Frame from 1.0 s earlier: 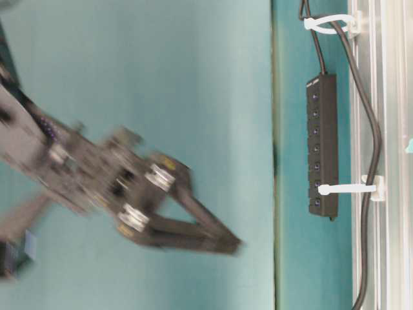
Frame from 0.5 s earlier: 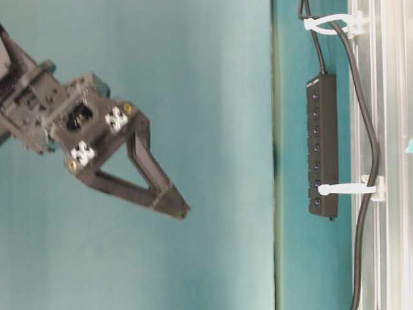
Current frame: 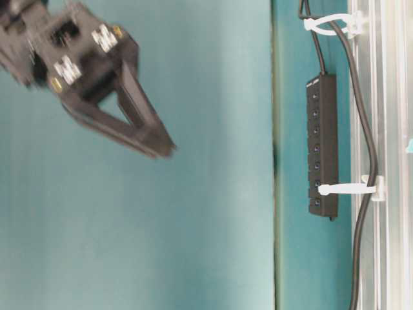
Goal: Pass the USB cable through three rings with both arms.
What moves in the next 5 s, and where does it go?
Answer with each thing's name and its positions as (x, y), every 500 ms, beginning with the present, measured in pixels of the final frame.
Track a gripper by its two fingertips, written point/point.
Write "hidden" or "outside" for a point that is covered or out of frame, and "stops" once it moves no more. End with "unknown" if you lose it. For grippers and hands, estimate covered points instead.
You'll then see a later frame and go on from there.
black USB cable: (372, 151) (372, 151) (372, 151) (372, 151) (372, 151) (372, 151) (374, 151) (374, 151) (371, 151) (364, 150) (364, 150)
black robot gripper: (175, 148)/(167, 156) (161, 123)/(152, 133) (147, 98)/(138, 110) (134, 73)/(123, 87) (142, 74)/(129, 88) (148, 77)/(133, 90) (148, 81)/(134, 94) (151, 79)/(137, 92) (157, 89)/(141, 100) (156, 94)/(141, 105) (157, 96)/(141, 107)

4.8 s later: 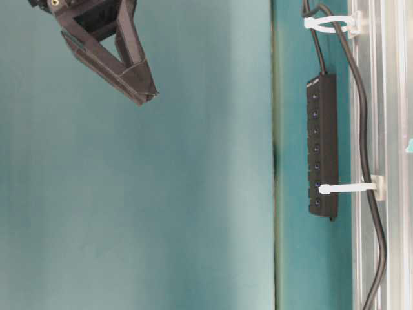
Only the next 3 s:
black robot gripper: (157, 94)/(141, 105) (157, 100)/(141, 111) (158, 102)/(142, 113) (160, 102)/(143, 113) (170, 98)/(153, 110) (174, 97)/(156, 109) (179, 92)/(161, 106)

